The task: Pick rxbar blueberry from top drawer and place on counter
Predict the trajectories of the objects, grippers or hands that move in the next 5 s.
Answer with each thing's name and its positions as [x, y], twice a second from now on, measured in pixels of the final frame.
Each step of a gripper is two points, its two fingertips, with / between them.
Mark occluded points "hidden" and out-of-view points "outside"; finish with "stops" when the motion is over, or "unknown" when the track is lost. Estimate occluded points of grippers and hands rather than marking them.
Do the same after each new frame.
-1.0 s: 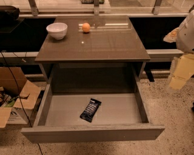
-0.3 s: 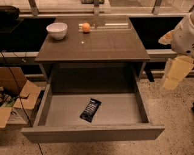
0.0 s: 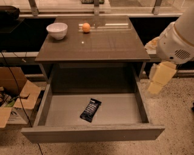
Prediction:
robot gripper with yellow fingers: [149, 95]/[145, 47] [128, 103]/[128, 57] [113, 109]/[114, 68] [112, 109]/[114, 69] [106, 110]/[111, 73] [100, 111]/[107, 77] [97, 112]/[105, 80] [95, 113]/[103, 83] [91, 114]/[100, 85] [84, 116]/[94, 90] [82, 118]/[92, 93]

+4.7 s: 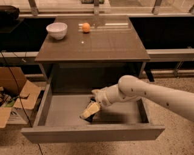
dark blue RXBAR snack bar: [91, 110] [91, 110] [91, 110] [92, 108] [92, 106] [92, 103] [93, 95] [95, 84] [99, 65] [102, 47] [102, 41]
robot gripper with yellow fingers: [82, 117]/[92, 91] [81, 119]/[92, 94] [84, 121]/[95, 96] [87, 115]/[97, 97] [88, 110]/[96, 96] [88, 105]/[95, 95] [90, 96]/[95, 87] [93, 85]/[98, 75] [97, 66]/[102, 56] [101, 48]/[106, 40] [100, 41]/[106, 34]

